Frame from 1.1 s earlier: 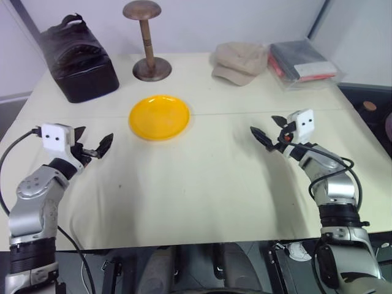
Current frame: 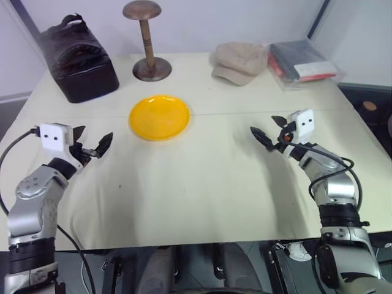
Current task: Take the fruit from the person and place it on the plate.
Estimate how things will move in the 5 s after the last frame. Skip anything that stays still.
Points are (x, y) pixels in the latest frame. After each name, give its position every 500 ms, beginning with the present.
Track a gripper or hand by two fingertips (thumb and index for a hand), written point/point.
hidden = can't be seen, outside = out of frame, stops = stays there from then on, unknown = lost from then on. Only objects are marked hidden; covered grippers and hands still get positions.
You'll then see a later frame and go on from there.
yellow cylindrical toy fruit: hidden hidden hidden (272, 48) (271, 57) (273, 61) (275, 65) (276, 68) (209, 99) (176, 102) (156, 109)
left gripper: (85, 126)/(113, 132) (85, 126)/(113, 132) (85, 123)/(112, 130) (89, 111)/(115, 123) (114, 99)/(133, 122) (115, 99)/(134, 121) (116, 99)/(135, 120) (118, 101)/(137, 122) (91, 118)/(115, 132) (76, 130)/(103, 142) (72, 132)/(100, 143)
right gripper: (251, 127)/(271, 116) (251, 127)/(271, 116) (251, 127)/(271, 116) (251, 127)/(271, 116) (251, 121)/(274, 112) (256, 94)/(282, 85) (260, 66)/(290, 58) (260, 65)/(286, 61) (195, 99)/(217, 92) (162, 103)/(183, 96) (148, 110)/(168, 102)
human hand: outside outside outside (274, 36)/(248, 52) (273, 46)/(250, 60) (278, 51)/(249, 63) (282, 56)/(247, 66) (282, 60)/(247, 70) (321, 85)/(308, 84) (358, 99)/(368, 115) (358, 98)/(364, 116)

